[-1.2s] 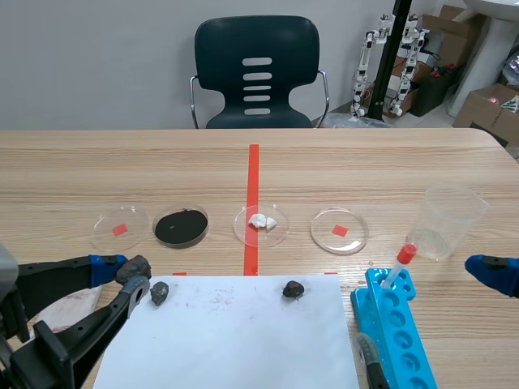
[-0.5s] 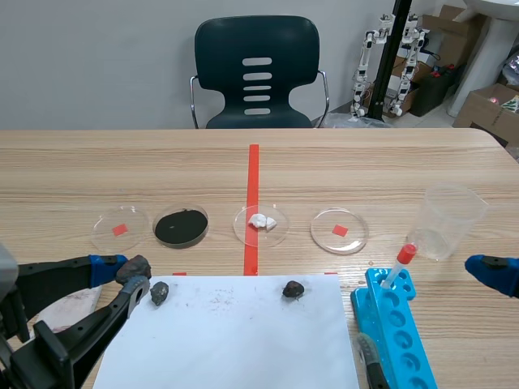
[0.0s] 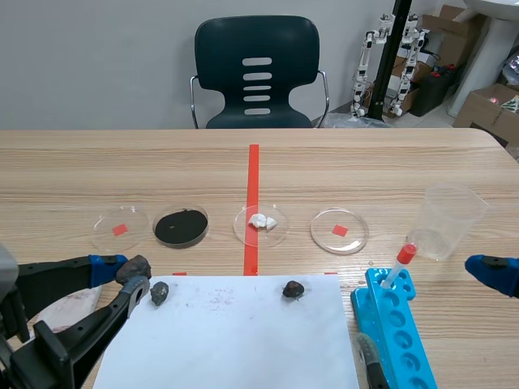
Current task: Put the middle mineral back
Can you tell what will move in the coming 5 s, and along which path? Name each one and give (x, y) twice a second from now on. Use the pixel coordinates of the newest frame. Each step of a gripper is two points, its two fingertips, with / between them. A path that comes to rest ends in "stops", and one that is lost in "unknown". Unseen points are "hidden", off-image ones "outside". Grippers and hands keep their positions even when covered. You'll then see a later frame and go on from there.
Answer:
dark gray mineral: (134, 269) (134, 269) (134, 269) (134, 269) (134, 269) (134, 269) (140, 269) (169, 271) (199, 273) (223, 275) (224, 277)
robot's left gripper: (126, 275)/(136, 285) (126, 275)/(136, 285) (126, 275)/(136, 285) (126, 275)/(136, 285) (126, 276)/(136, 286) (127, 272)/(137, 282) (126, 279)/(136, 289) (128, 269)/(138, 273) (195, 275)/(203, 280) (219, 275)/(226, 279) (218, 282)/(225, 285)

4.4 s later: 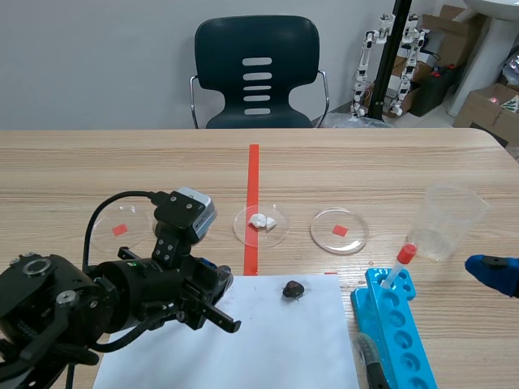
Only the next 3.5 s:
robot's left gripper: (216, 277)/(223, 281) (218, 279)/(225, 282) (220, 281)/(228, 285) (199, 271)/(250, 294) (200, 259)/(256, 288) stops

